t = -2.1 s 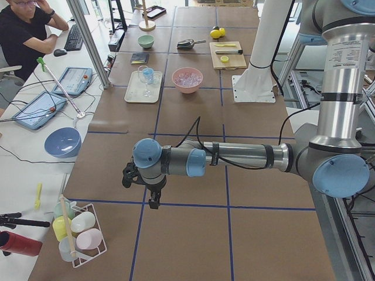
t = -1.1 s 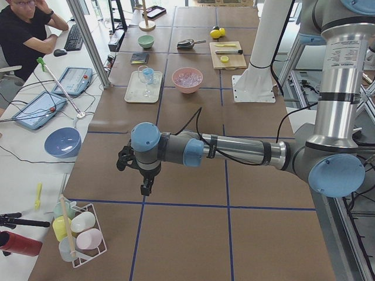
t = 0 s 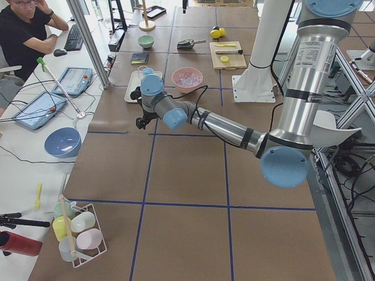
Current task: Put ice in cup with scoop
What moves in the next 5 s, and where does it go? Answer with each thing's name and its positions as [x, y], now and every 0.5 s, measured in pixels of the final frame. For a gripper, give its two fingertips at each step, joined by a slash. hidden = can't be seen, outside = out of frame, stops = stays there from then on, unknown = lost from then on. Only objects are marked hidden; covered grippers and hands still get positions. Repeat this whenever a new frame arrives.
metal scoop: [188, 44] [188, 44] [188, 44] [188, 44] [188, 44] [188, 44] [188, 44] [188, 44] [184, 39] [180, 38] [176, 36]
robot's left gripper: [144, 129]/[159, 120] [152, 117]/[167, 110] [154, 113]/[169, 107] [156, 113]/[171, 108] [156, 113]/[171, 107] [156, 112]/[171, 106] [156, 111]/[171, 105] [156, 110]/[171, 105] [156, 109]/[171, 104] [156, 106]/[171, 101] [159, 101]/[174, 97]
robot's right gripper: [184, 14]/[185, 10] [188, 24]/[189, 19] [197, 34]/[196, 29] [199, 41]/[199, 35] [199, 44]/[198, 38] [200, 46]/[200, 42] [201, 46]/[200, 43] [201, 45]/[200, 44] [198, 42]/[198, 41] [192, 34]/[191, 33] [189, 35]/[188, 34]

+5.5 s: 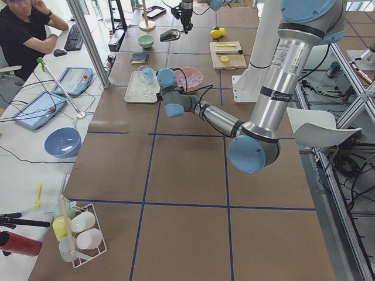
metal scoop: [172, 35] [175, 36] [179, 37] [184, 42] [186, 48] [186, 54] [187, 60] [188, 64] [189, 68] [191, 71] [190, 72]
robot's left gripper: [164, 100]/[178, 96] [172, 99]/[187, 96] [178, 100]/[192, 99] [181, 98]/[194, 97] stops
robot's right gripper: [186, 34]/[185, 32] [186, 33]/[184, 32] [188, 29]/[186, 28] [194, 32]/[191, 31] [194, 35]/[191, 34] [193, 38]/[190, 37] [192, 41]/[189, 40] [192, 42]/[189, 42] [194, 45]/[191, 45] [194, 48]/[191, 48] [193, 52]/[190, 52]

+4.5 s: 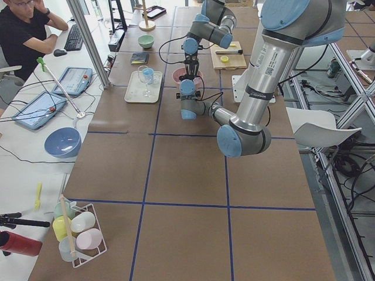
metal scoop: [191, 71] [190, 72] [189, 72] [187, 71] [186, 70] [185, 69] [182, 66] [178, 61] [172, 55] [165, 52] [158, 48]
robot's left gripper: [182, 97]/[195, 96] [182, 97]/[195, 96] [181, 97]/[195, 96] [181, 97]/[194, 96] [181, 96]/[194, 95] [180, 95]/[193, 94] [179, 95]/[192, 94] [177, 95]/[191, 95] [171, 97]/[185, 96] [156, 108]/[171, 105] [136, 123]/[152, 118]
robot's right gripper: [194, 48]/[191, 48] [193, 53]/[190, 53] [191, 56]/[188, 56] [191, 57]/[188, 57] [189, 60]/[187, 60] [188, 60]/[185, 60] [187, 62]/[184, 61] [184, 56]/[181, 56] [177, 46]/[174, 46] [171, 37]/[168, 37] [168, 41]/[166, 40]

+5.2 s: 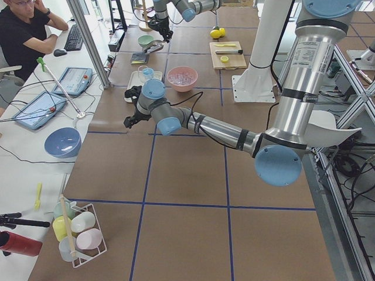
metal scoop: [155, 46] [156, 49] [157, 52] [159, 55] [158, 55] [156, 54] [157, 54] [157, 54] [157, 54] [158, 52] [161, 45]
robot's left gripper: [129, 127]/[145, 120] [126, 140]/[141, 130] [130, 146]/[145, 134] [133, 148]/[147, 135] stops

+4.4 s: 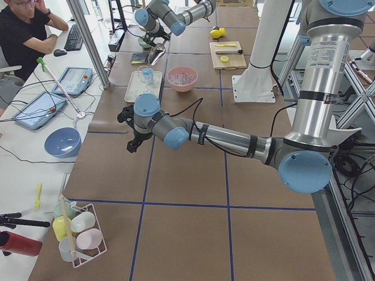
metal scoop: [158, 53] [160, 46] [163, 39] [167, 28] [171, 18] [175, 20] [180, 22] [184, 27] [186, 34] [189, 40] [189, 41]
robot's left gripper: [134, 150]/[148, 137] [134, 150]/[148, 137] [134, 148]/[148, 136] [134, 147]/[148, 134] [133, 143]/[147, 131] [130, 138]/[145, 126] [129, 136]/[144, 124] [128, 134]/[143, 123] stops
robot's right gripper: [170, 40]/[167, 39] [170, 39]/[167, 38] [174, 32]/[172, 31] [179, 22]/[177, 20] [184, 14]/[183, 13] [193, 18]/[192, 17] [193, 23]/[193, 22] [198, 30]/[198, 28] [199, 39]/[199, 37] [202, 43]/[202, 41] [202, 44]/[202, 40]

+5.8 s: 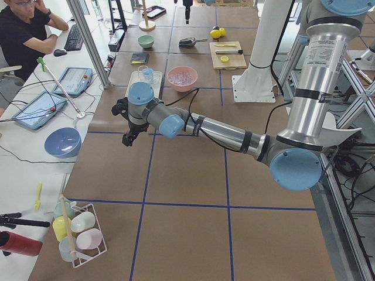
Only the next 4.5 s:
robot's left gripper: [130, 143]/[144, 131] [135, 170]/[148, 154] [144, 197]/[155, 178] [155, 208]/[161, 186] [156, 208]/[160, 186] [153, 213]/[157, 191] [152, 206]/[156, 185] stops
robot's right gripper: [188, 25]/[189, 21] [183, 14]/[182, 8] [185, 8]/[184, 4] [186, 7]/[185, 3] [186, 7]/[185, 3] [186, 7]/[185, 3] [186, 7]/[185, 3] [186, 7]/[186, 3] [187, 6]/[187, 2] [187, 4]/[188, 0]

